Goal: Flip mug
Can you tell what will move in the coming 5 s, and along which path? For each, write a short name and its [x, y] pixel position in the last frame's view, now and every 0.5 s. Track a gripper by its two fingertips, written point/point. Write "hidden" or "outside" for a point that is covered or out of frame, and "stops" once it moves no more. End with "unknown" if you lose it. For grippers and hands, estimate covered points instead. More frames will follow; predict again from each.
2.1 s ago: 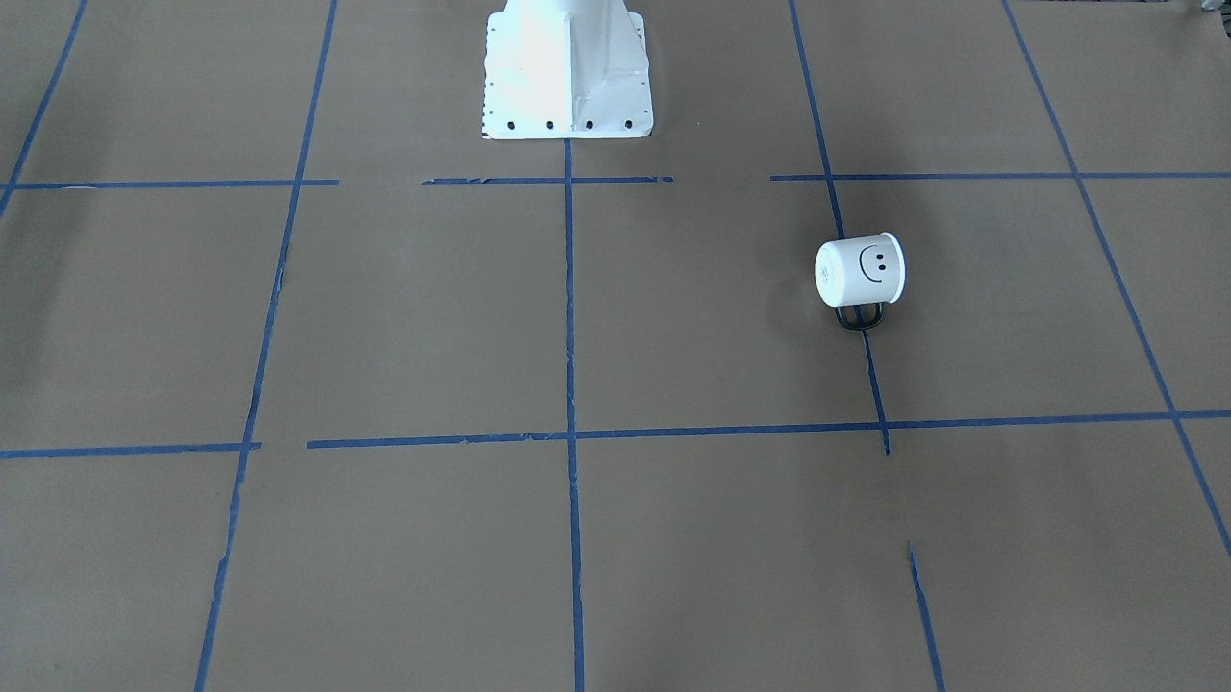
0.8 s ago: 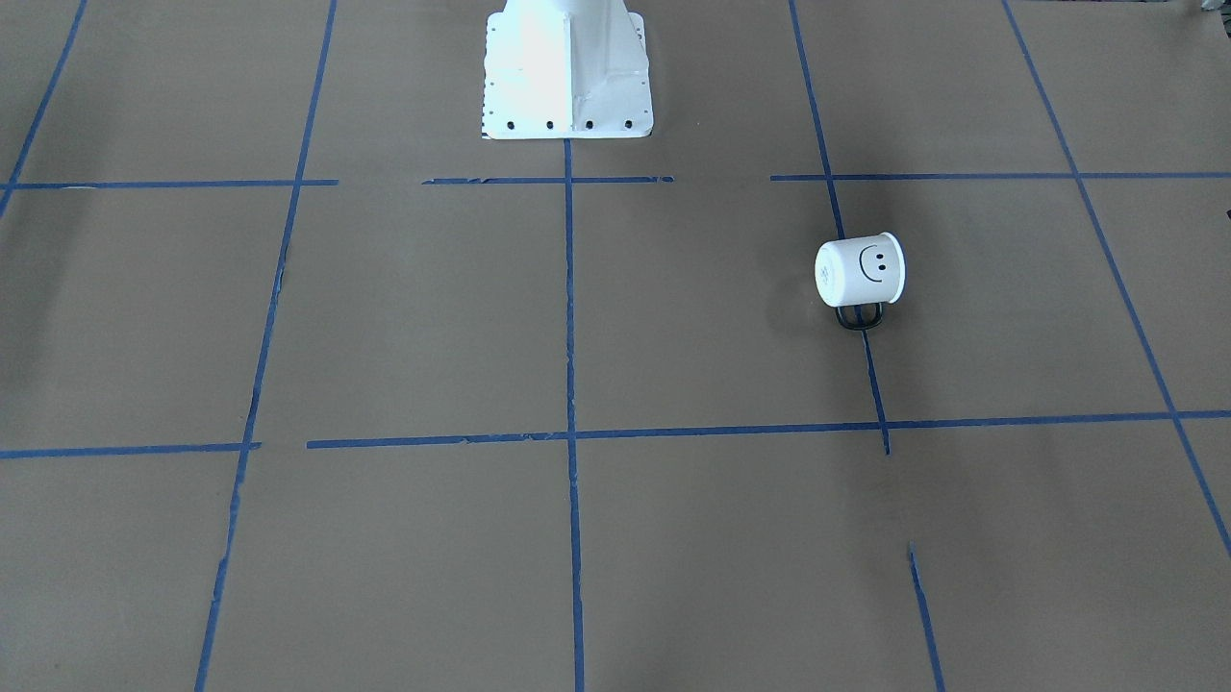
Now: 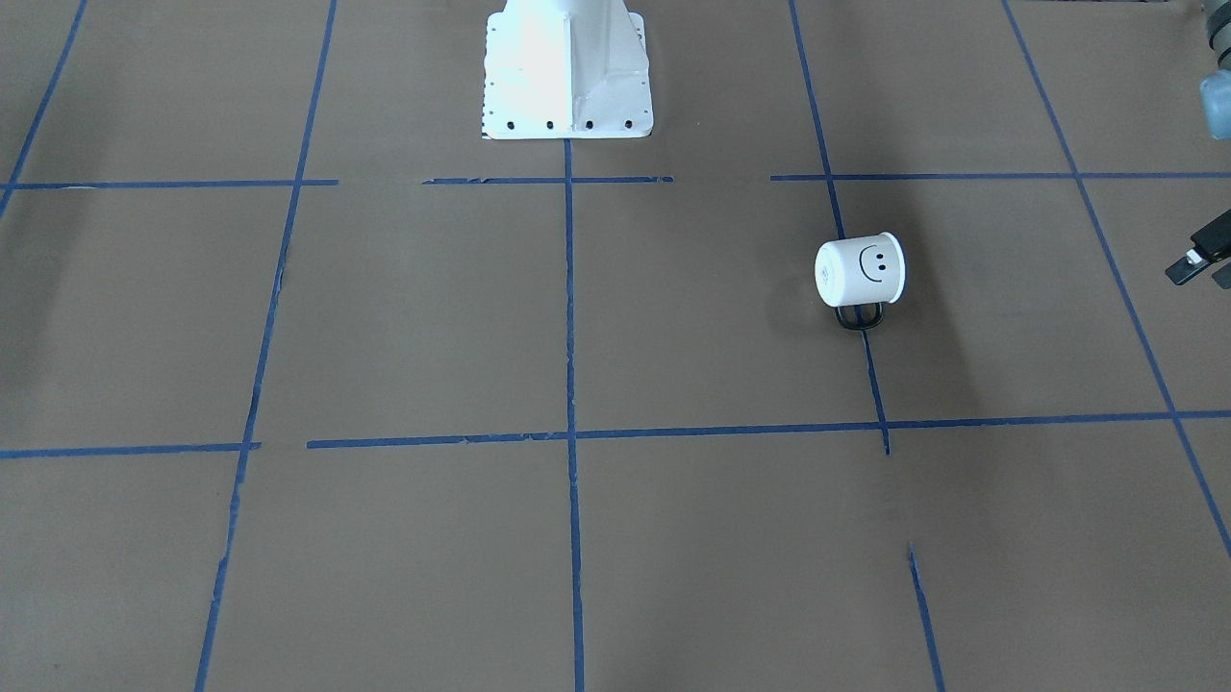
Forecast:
robot's left gripper: [1220, 285]/[1175, 280] [1151, 295]/[1117, 288] [1080, 290]/[1053, 275] [995, 299]/[980, 285] [937, 286]/[930, 270] [917, 270]/[920, 250] [907, 275]/[912, 257] [888, 265]/[896, 243] [875, 263]/[883, 239] [873, 260]/[879, 237] [884, 266]/[891, 242]

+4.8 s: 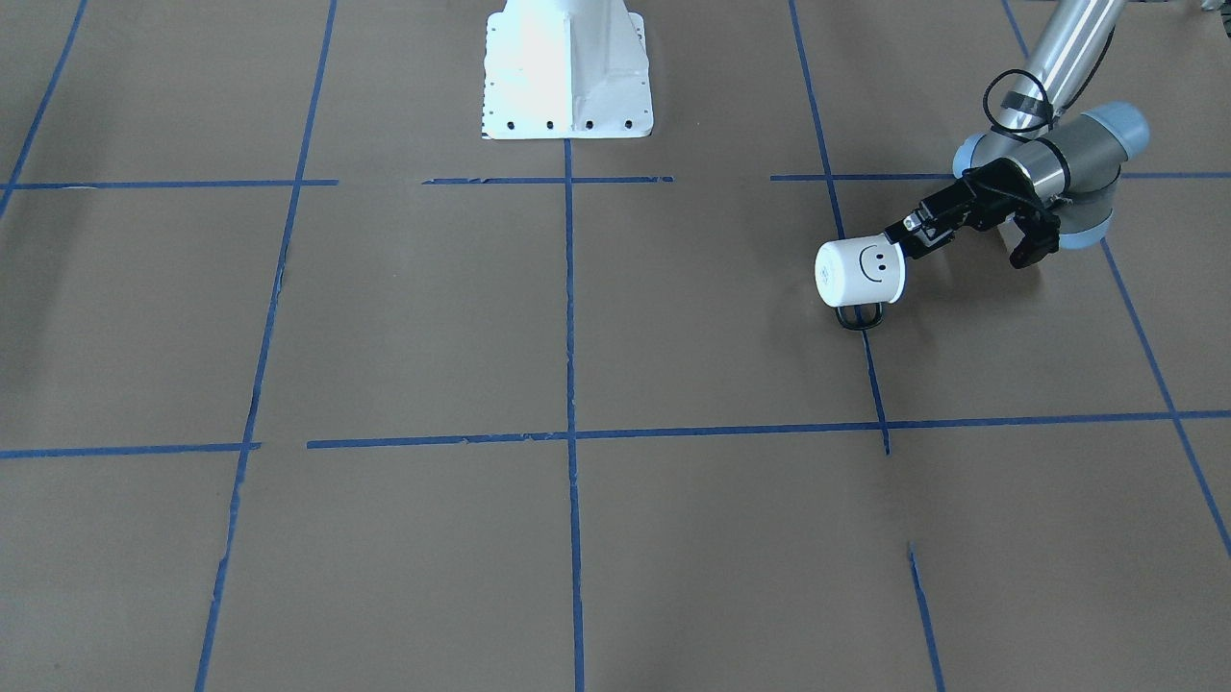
white smiley mug with black handle: [860, 273] [857, 275] [855, 278] [852, 280] [842, 282] [813, 289] [761, 314] [686, 342] [639, 322] [591, 302] [585, 295]
robot's left gripper: [878, 263]/[883, 239] [886, 272]/[892, 248] [883, 280]/[888, 259] [879, 274]/[880, 272] [877, 268]/[877, 266] [851, 274]/[851, 273] [786, 311]/[785, 310] [693, 349]/[690, 350] [611, 331]/[607, 333] [564, 323]/[560, 325] [560, 304]/[556, 307]

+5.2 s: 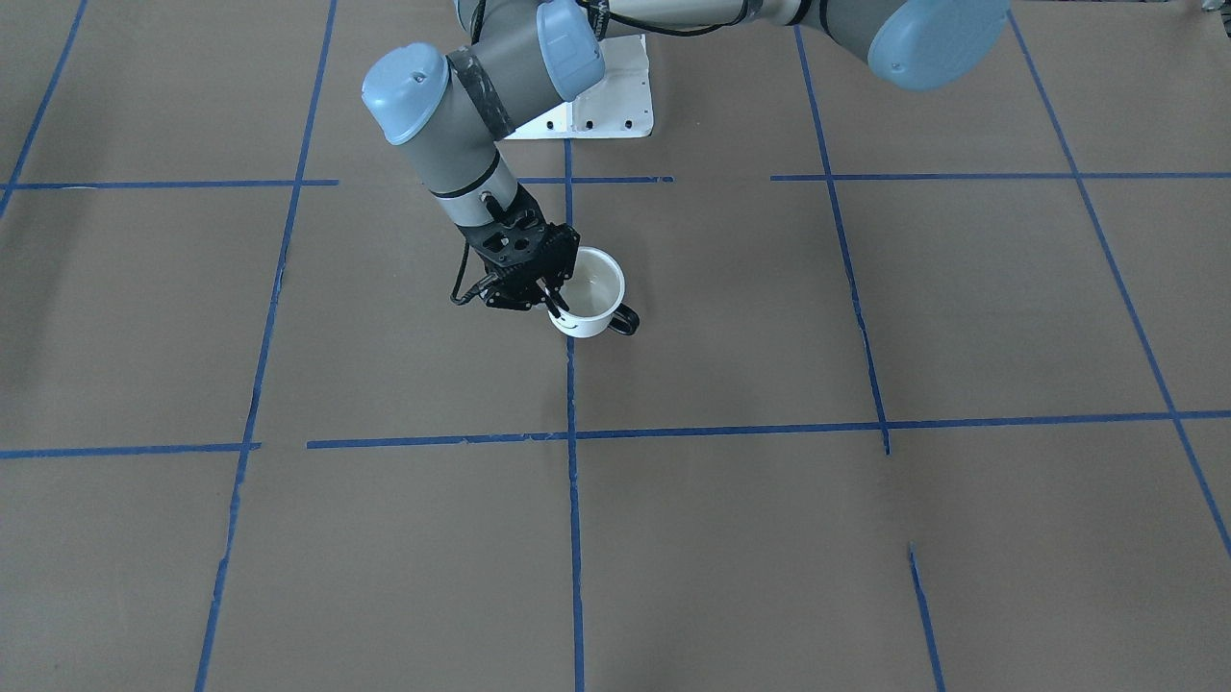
white smiley mug with black handle: [587, 294] [584, 317] [579, 332] [568, 329] stops
robot's left gripper: [562, 310]/[557, 313] [561, 341]/[556, 343] [550, 342]/[546, 345] [551, 334]/[531, 344] [568, 303]/[503, 335] [607, 295]/[534, 325] [708, 289]/[628, 313] [844, 324]/[764, 344] [1011, 348]/[930, 354] [1197, 319]/[1109, 314] outside

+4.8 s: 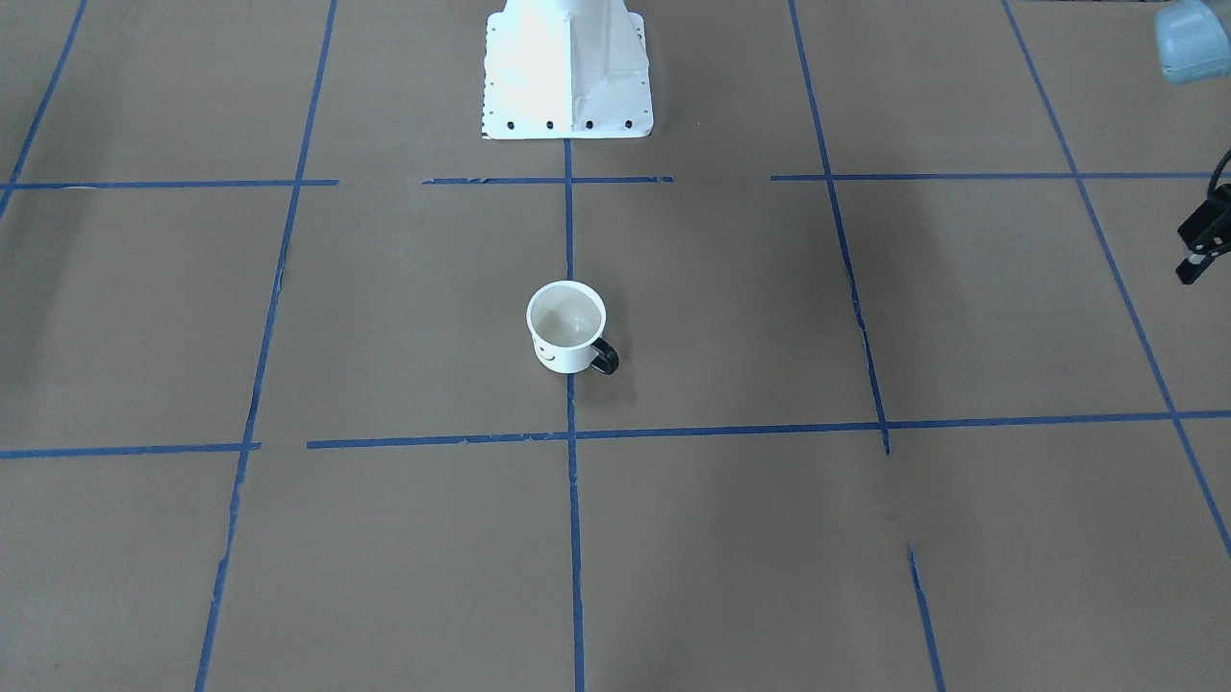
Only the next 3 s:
robot's left gripper: outside/[1184, 282] outside outside outside outside outside outside

